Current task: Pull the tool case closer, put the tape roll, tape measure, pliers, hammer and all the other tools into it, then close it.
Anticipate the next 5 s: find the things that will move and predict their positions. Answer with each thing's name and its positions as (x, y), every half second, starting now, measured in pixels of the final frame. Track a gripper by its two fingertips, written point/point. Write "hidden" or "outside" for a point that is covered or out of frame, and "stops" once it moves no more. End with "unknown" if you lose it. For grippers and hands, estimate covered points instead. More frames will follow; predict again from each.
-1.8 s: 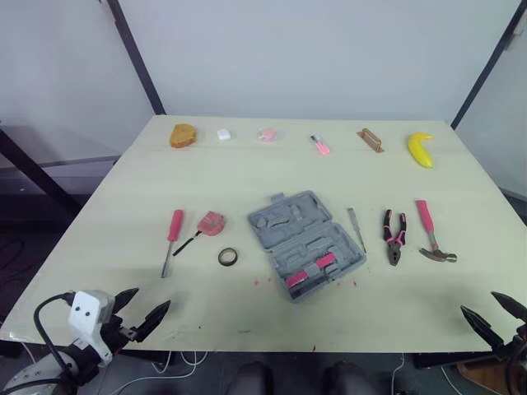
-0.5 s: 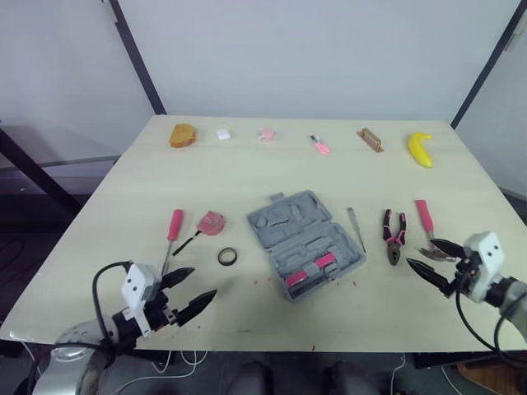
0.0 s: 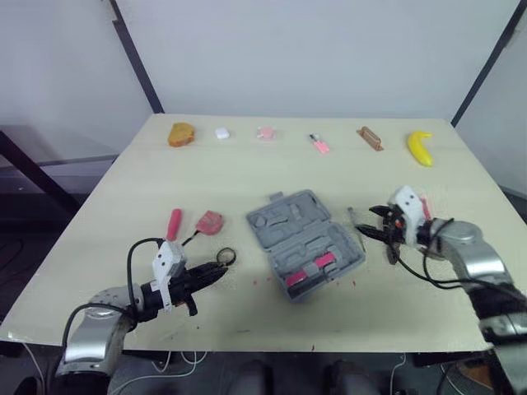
grey tool case: (306, 245) (306, 245) (300, 245) (298, 246) (295, 249) (293, 251) (292, 251) (294, 257) (298, 274) (303, 291) (306, 297)
left gripper: (224, 263)/(228, 267) (236, 262)/(238, 265) (242, 260)/(244, 263) (246, 261)/(248, 264) (246, 262)/(248, 264) (249, 262)/(251, 265) (254, 260)/(253, 264) (256, 260)/(253, 265) (258, 271)/(255, 274) (263, 281)/(260, 284) (265, 285)/(262, 288)
right gripper: (369, 209)/(355, 227) (346, 210)/(341, 216) (335, 216)/(332, 219) (331, 217)/(328, 220) (327, 221)/(324, 223) (324, 222)/(322, 225) (324, 223)/(322, 226) (325, 232)/(322, 236) (334, 258)/(331, 261) (344, 283)/(341, 286) (348, 290)/(345, 292)

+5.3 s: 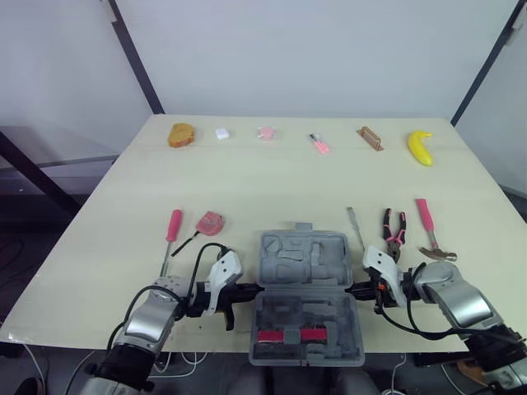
grey tool case: (306, 298) (305, 306) (305, 312) stops
left gripper: (264, 288)/(261, 291) (262, 295)/(260, 299) (261, 301)/(259, 304) (262, 301)/(259, 304) (262, 301)/(259, 304) (263, 301)/(259, 304) (225, 298)/(226, 302) (187, 295)/(192, 300) (150, 292)/(158, 298) (145, 284)/(162, 298) (141, 276)/(166, 298)
right gripper: (348, 288)/(344, 290) (348, 295)/(344, 297) (348, 300)/(344, 303) (348, 301)/(344, 304) (348, 301)/(345, 303) (348, 300)/(345, 303) (390, 299)/(387, 301) (432, 298)/(428, 300) (473, 296)/(470, 299) (475, 287)/(462, 298) (476, 278)/(453, 297)

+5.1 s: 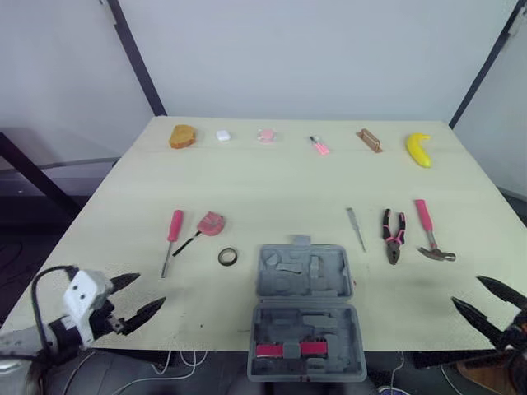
black tape roll: (227, 257) (227, 257) (227, 257) hidden hidden hidden (231, 259) (244, 255) (267, 247) (275, 249) (275, 251)
left gripper: (140, 274)/(166, 298) (185, 255)/(189, 293) (202, 242)/(200, 289) (211, 240)/(209, 287) (218, 245)/(217, 283) (223, 252)/(222, 274) (228, 256)/(227, 268) (244, 252)/(244, 262) (267, 245)/(268, 255) (275, 248)/(276, 259) (275, 249)/(276, 260)
right gripper: (477, 276)/(451, 297) (410, 256)/(401, 294) (387, 252)/(383, 294) (384, 254)/(381, 297) (383, 253)/(380, 298) (380, 250)/(375, 296) (378, 252)/(375, 298) (381, 253)/(378, 300) (383, 252)/(382, 299) (385, 250)/(384, 297) (386, 249)/(385, 296)

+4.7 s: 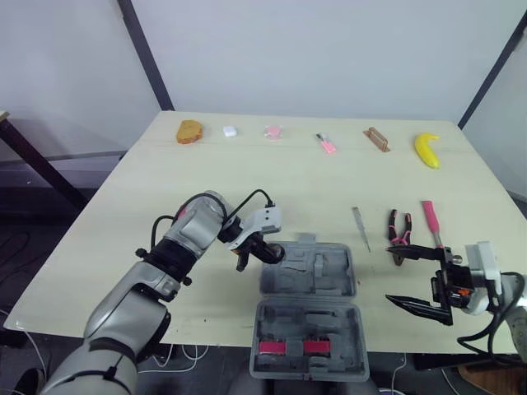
left gripper: (275, 250)/(276, 262) (275, 249)/(276, 259) (276, 248)/(277, 258) (277, 246)/(278, 260) (278, 241)/(280, 271) (281, 239)/(282, 271) (279, 233)/(282, 259) (282, 231)/(284, 245) (288, 236)/(289, 249) (290, 240)/(293, 253) (290, 241)/(293, 254)
right gripper: (386, 249)/(385, 295) (386, 249)/(385, 296) (386, 251)/(384, 297) (386, 251)/(384, 297) (387, 253)/(385, 298) (387, 252)/(385, 297) (387, 252)/(381, 295) (384, 253)/(376, 295) (382, 253)/(371, 295) stops

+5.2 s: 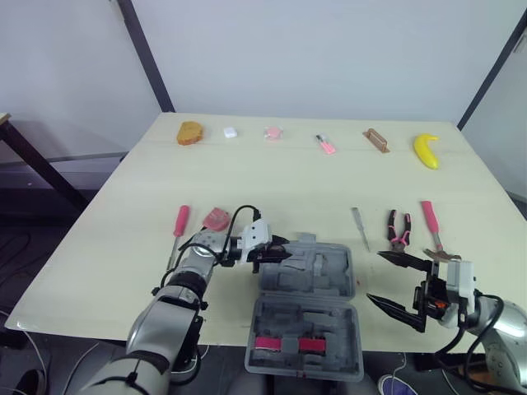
pink tape measure: (217, 220) (217, 220) (212, 222) (212, 222) (212, 222) (212, 222) (213, 221) (215, 221) (215, 263) (213, 303) (212, 310)
left gripper: (290, 241)/(292, 254) (290, 236)/(291, 249) (192, 254)/(207, 265) (128, 280)/(156, 288) (130, 268)/(162, 276) (176, 231)/(205, 240) (197, 228)/(217, 234) (205, 234)/(209, 235) (215, 281)/(218, 283) (203, 327)/(207, 329) (204, 335)/(208, 341)
right gripper: (377, 253)/(366, 294) (386, 246)/(372, 284) (463, 263)/(437, 285) (508, 284)/(476, 298) (493, 276)/(463, 294) (430, 247)/(410, 279) (399, 241)/(387, 281) (390, 250)/(381, 293) (375, 258)/(371, 306) (370, 256)/(366, 305) (364, 255)/(361, 305)

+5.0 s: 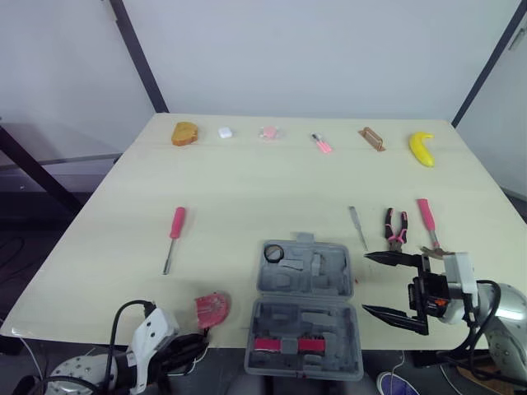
pink tape measure: (212, 310) (213, 306) (212, 306) (212, 306) (218, 289) (265, 263) (306, 248) (326, 242) (356, 267) (390, 300) (376, 313)
left gripper: (204, 335)/(208, 341) (197, 312)/(207, 351) (202, 281)/(206, 322) (221, 284)/(219, 323) (225, 272)/(225, 306) (273, 246)/(272, 280) (314, 231)/(313, 265) (332, 226)/(334, 259) (312, 240)/(311, 282) (282, 260)/(277, 312) (284, 270)/(277, 326)
right gripper: (364, 255)/(361, 305) (364, 254)/(361, 303) (360, 250)/(356, 298) (352, 248)/(348, 298) (348, 243)/(343, 286) (345, 248)/(334, 277) (338, 248)/(327, 264) (328, 239)/(324, 245) (353, 264)/(351, 267) (387, 297)/(385, 300) (375, 309)/(372, 312)

